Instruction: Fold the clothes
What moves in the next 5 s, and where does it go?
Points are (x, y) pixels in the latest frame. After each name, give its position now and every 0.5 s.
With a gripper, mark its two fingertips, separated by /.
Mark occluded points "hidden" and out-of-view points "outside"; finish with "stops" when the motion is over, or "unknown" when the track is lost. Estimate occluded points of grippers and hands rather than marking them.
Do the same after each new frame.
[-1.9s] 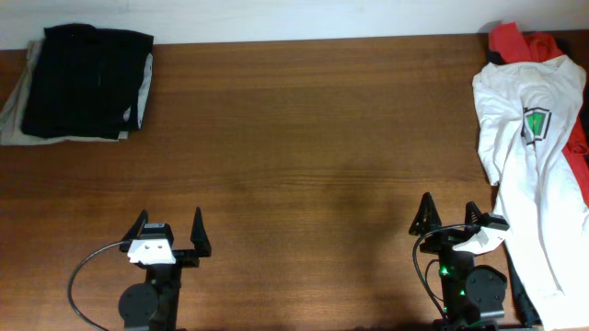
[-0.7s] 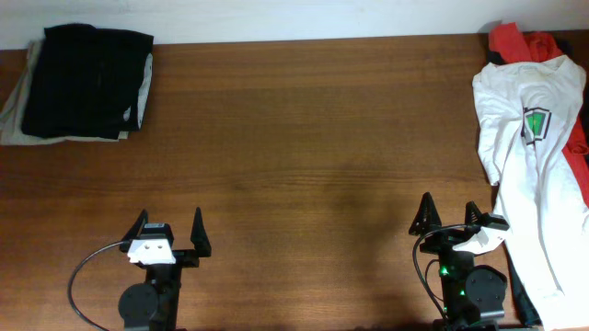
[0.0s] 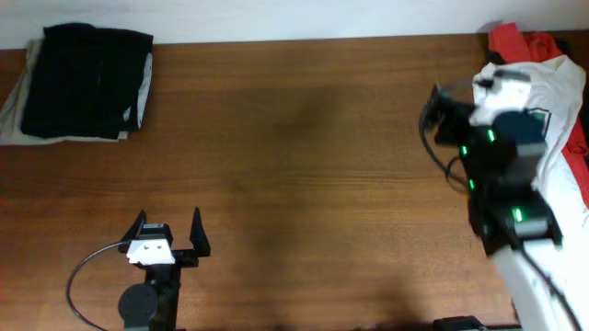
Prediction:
white T-shirt with green print: (539, 173) (539, 173) (539, 173) (539, 173) (539, 173) (526, 165) (308, 149) stops
robot's left gripper: (145, 212)/(194, 208) (145, 212)/(194, 208) (145, 212)/(194, 208) (145, 212)/(194, 208) (145, 212)/(194, 208) (145, 212)/(194, 208) (145, 212)/(194, 208) (145, 212)/(194, 208) (177, 186)/(224, 203) (166, 214)/(209, 199) (175, 230)/(207, 219)
robot's right gripper: (436, 92)/(488, 101) (496, 112)/(540, 127) (482, 127)/(509, 135) (497, 134)/(516, 139) (497, 139)/(508, 142) (446, 73)/(447, 73) (176, 150)/(205, 127) (382, 92)/(420, 100) (340, 104)/(377, 109) (341, 109)/(378, 114) (348, 126)/(388, 133)

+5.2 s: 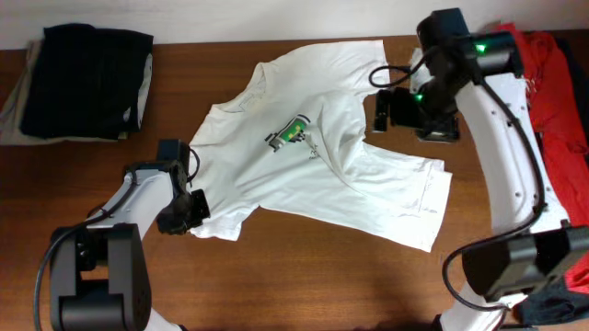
white T-shirt with green print: (310, 149) (286, 158) (286, 158) (274, 146) (253, 248) (293, 149) (294, 153) (291, 154) (283, 158) (273, 163) (267, 165)
robot's left gripper: (189, 228)/(197, 225) (164, 230)/(164, 230) (164, 230)/(164, 230) (140, 198)/(140, 198) outside (158, 67)/(160, 66) (149, 129)/(193, 112) (187, 185)/(200, 181) (173, 195)/(173, 195) (147, 205)/(148, 205) (124, 187)/(127, 185)
robot's right gripper: (372, 129)/(418, 137) (391, 196)/(436, 213) (381, 248)/(409, 261) (420, 191)/(420, 191) (535, 141)/(535, 142) (420, 55)/(423, 56) (412, 91)/(454, 107) (430, 120)/(438, 122) (425, 147)/(426, 147) (411, 168)/(411, 168) (406, 158)/(428, 165)

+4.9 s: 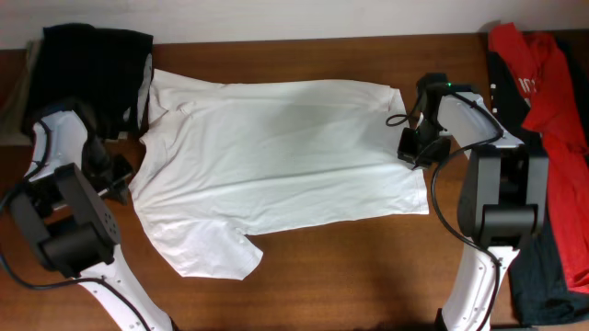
white T-shirt with green print: (267, 165) (267, 165) (267, 165) (267, 166) (267, 167) (267, 168) (265, 170) (264, 173) (263, 174) (264, 178) (263, 155)
robot's left gripper: (127, 204)/(127, 204) (97, 205)/(144, 176) (164, 286)/(201, 253) (184, 285)/(222, 258) (206, 280)/(210, 277) (189, 293)/(226, 269) (222, 293)/(222, 293) (222, 293)/(222, 293) (222, 293)/(222, 293) (219, 301)/(219, 301) (186, 219)/(186, 219)
robot's right gripper: (412, 167)/(412, 167) (418, 142)/(465, 157) (432, 147)/(483, 165) (418, 153)/(465, 168) (413, 169)/(458, 186) (412, 171)/(456, 189) (434, 187)/(476, 211) (423, 203)/(444, 217) (421, 206)/(438, 218) (430, 213)/(430, 213) (434, 155)/(435, 155)

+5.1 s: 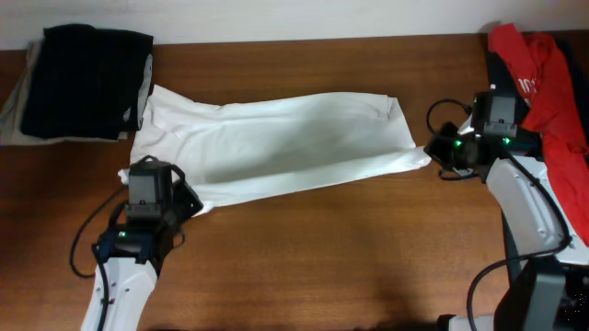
robot's left gripper: (180, 196)/(180, 196) (172, 194)/(181, 188) (132, 134)/(174, 114) (169, 135)/(199, 117) (172, 133)/(198, 114) (176, 127)/(186, 120) (176, 129)/(187, 122) (176, 129)/(187, 122) (170, 130)/(179, 124) (180, 130)/(195, 119) (188, 128)/(188, 128)
robot's right gripper: (431, 148)/(432, 149) (411, 123)/(415, 125) (393, 72)/(425, 85) (372, 93)/(407, 103) (372, 91)/(407, 102) (368, 102)/(395, 110) (369, 105)/(394, 112) (373, 105)/(389, 110) (386, 109)/(386, 109) stops

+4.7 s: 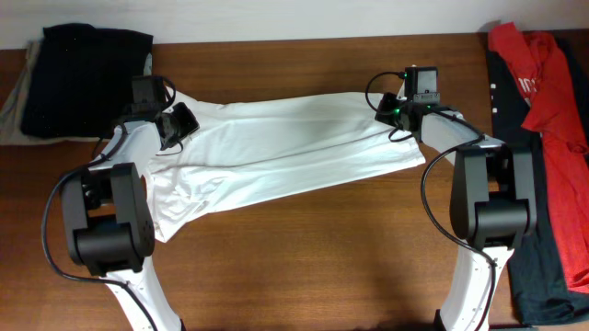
white T-shirt with green print: (262, 154) (262, 156) (270, 160) (278, 164) (286, 166) (294, 166) (265, 169) (247, 171) (250, 171) (266, 171) (274, 173)
robot's left gripper: (181, 129)/(194, 120) (172, 125)/(172, 125) (172, 184)/(172, 184) (167, 166)/(167, 166) (190, 172)/(190, 172) (190, 142)/(190, 142) (196, 184)/(196, 184) (143, 186)/(180, 165) (147, 190)/(184, 168) stops
robot's right gripper: (386, 108)/(386, 109) (390, 107)/(390, 108) (405, 107)/(405, 107) (421, 114)/(428, 118) (397, 130)/(398, 130) (418, 138)/(418, 138) (421, 138)/(421, 138) (392, 142)/(422, 156) (363, 156)/(385, 162) (427, 162)/(427, 162) (327, 161)/(327, 161)

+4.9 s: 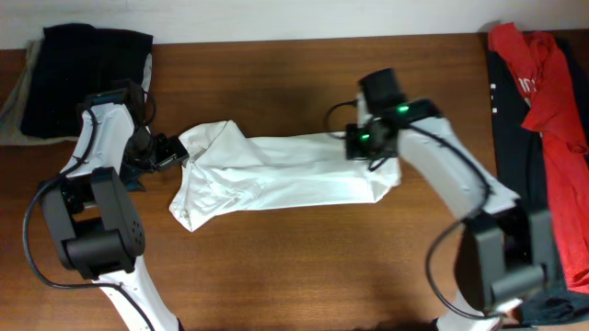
white T-shirt with green print: (274, 173) (271, 173) (268, 173) (268, 172) (269, 171) (271, 170) (271, 170) (274, 169) (237, 168) (240, 167) (256, 166)
robot's left gripper: (147, 188)/(184, 166) (149, 191)/(185, 169) (149, 191)/(185, 169) (149, 189)/(185, 167) (149, 189)/(185, 167) (150, 191)/(187, 169) (162, 175)/(191, 155) (202, 172)/(224, 158) (152, 157)/(152, 156) (267, 142)/(268, 142) (260, 123)/(304, 124)
robot's right gripper: (351, 151)/(352, 151) (317, 146)/(359, 143) (340, 172)/(350, 173) (282, 136)/(302, 138) (322, 157)/(324, 157) (326, 100)/(364, 108) (441, 93)/(478, 115) stops

